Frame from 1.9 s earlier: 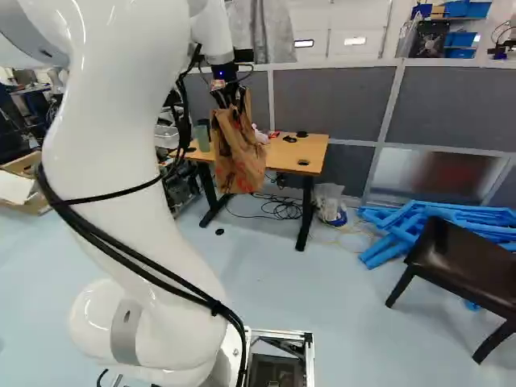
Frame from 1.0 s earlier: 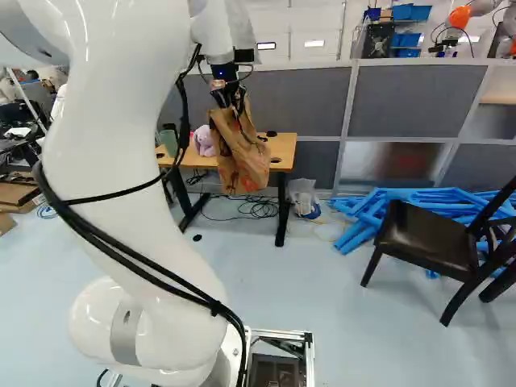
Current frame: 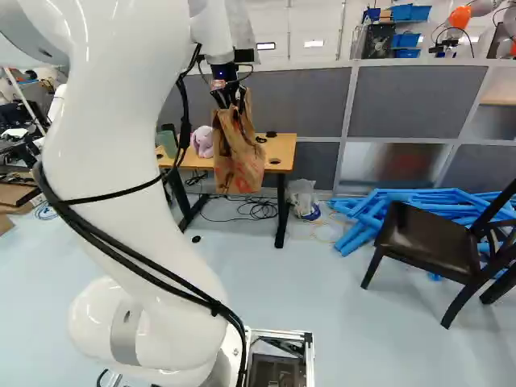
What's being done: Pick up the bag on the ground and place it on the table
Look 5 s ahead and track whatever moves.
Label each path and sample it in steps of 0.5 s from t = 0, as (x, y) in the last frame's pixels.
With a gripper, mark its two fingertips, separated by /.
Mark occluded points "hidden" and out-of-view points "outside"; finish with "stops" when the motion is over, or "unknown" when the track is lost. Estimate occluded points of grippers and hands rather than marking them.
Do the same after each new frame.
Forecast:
brown paper bag: (238, 150) (238, 150) (239, 150) (239, 150) (239, 150) (238, 150) (238, 150) (238, 150) (238, 150) (239, 153) (241, 160)
black gripper with orange fingertips: (233, 120)/(238, 119) (233, 120)/(238, 119) (233, 120)/(238, 119) (233, 120)/(238, 119) (233, 120)/(238, 119) (233, 120)/(238, 119) (233, 120)/(238, 119) (233, 120)/(238, 119) (233, 120)/(238, 119) (234, 124)/(238, 123) (235, 132)/(240, 131)

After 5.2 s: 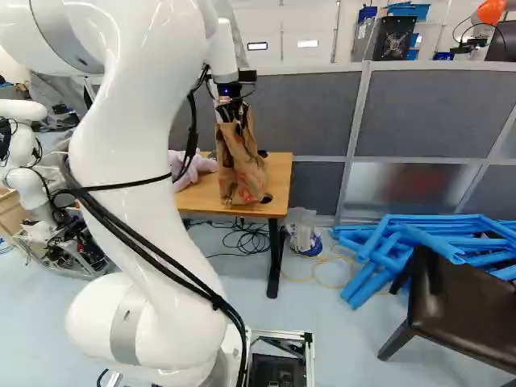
brown paper bag: (241, 163) (245, 168) (247, 170) (248, 170) (248, 170) (248, 170) (248, 170) (248, 168) (251, 162) (254, 155) (257, 150)
black gripper with orange fingertips: (235, 135)/(240, 135) (235, 141)/(244, 140) (227, 142)/(253, 140) (221, 137)/(257, 134) (219, 129)/(256, 127) (217, 119)/(256, 118) stops

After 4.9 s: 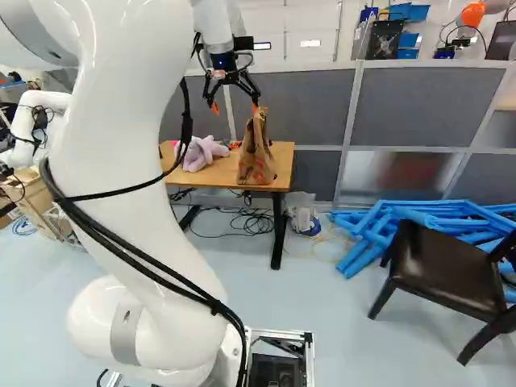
black gripper with orange fingertips: (218, 115)/(255, 114) (218, 115)/(255, 114) (218, 115)/(255, 114) (219, 117)/(256, 115) (220, 121)/(257, 118) (221, 127)/(258, 125) (224, 138)/(259, 135) (226, 150)/(261, 146) (228, 161)/(263, 157) (227, 170)/(263, 168) (225, 178)/(261, 176)

